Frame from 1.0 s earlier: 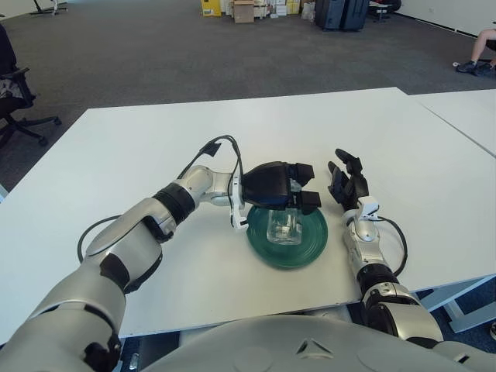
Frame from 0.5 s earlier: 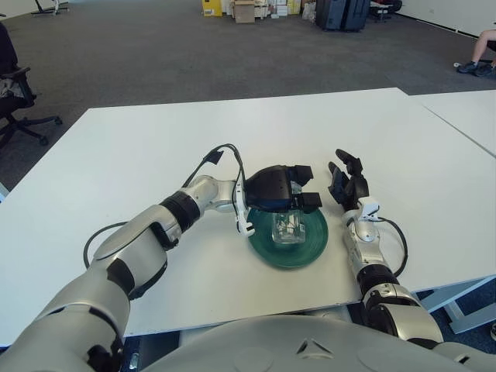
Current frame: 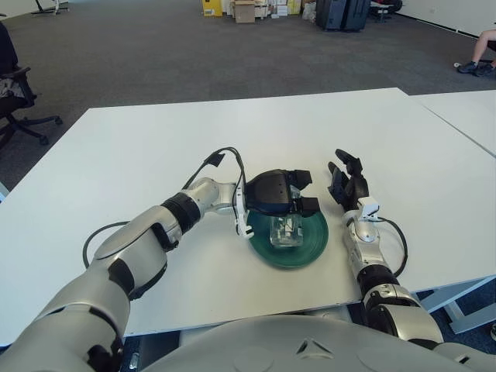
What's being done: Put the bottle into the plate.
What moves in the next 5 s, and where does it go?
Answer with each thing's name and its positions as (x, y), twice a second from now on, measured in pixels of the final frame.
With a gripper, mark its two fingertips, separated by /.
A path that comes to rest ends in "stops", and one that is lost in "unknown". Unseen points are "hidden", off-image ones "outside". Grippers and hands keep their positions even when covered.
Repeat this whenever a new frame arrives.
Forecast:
clear plastic bottle with blue cap: (288, 216) (285, 224) (284, 229) (290, 232) (296, 239) (304, 241) (309, 240) (308, 239) stops
green round plate: (288, 232) (287, 233) (287, 234) (287, 235) (290, 241) (293, 248) stops
left gripper: (277, 216)/(309, 215) (275, 222)/(306, 222) (273, 226)/(304, 228) (276, 227)/(310, 228) (279, 230)/(326, 219) (285, 231)/(337, 203) (285, 214)/(329, 172) (280, 187)/(312, 131) (266, 154)/(282, 86) (242, 130)/(238, 69) (232, 144)/(223, 102)
right gripper: (329, 162)/(336, 150) (329, 162)/(336, 150) (329, 163)/(336, 150) (329, 163)/(336, 150) (328, 160)/(337, 148) (327, 158)/(338, 145) (325, 156)/(335, 144) (321, 154)/(329, 141) (322, 158)/(327, 145) stops

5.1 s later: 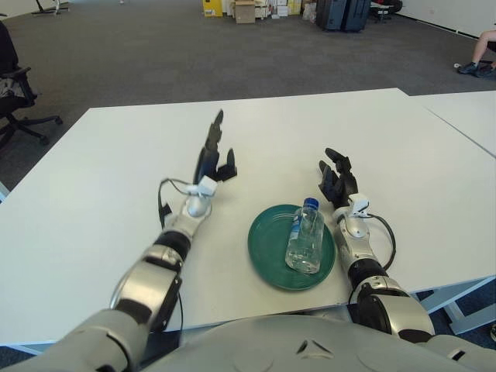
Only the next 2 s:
left gripper: (231, 149)/(222, 110) (230, 158)/(226, 131) (230, 164)/(229, 143) (230, 166)/(229, 148) (230, 168)/(229, 152)

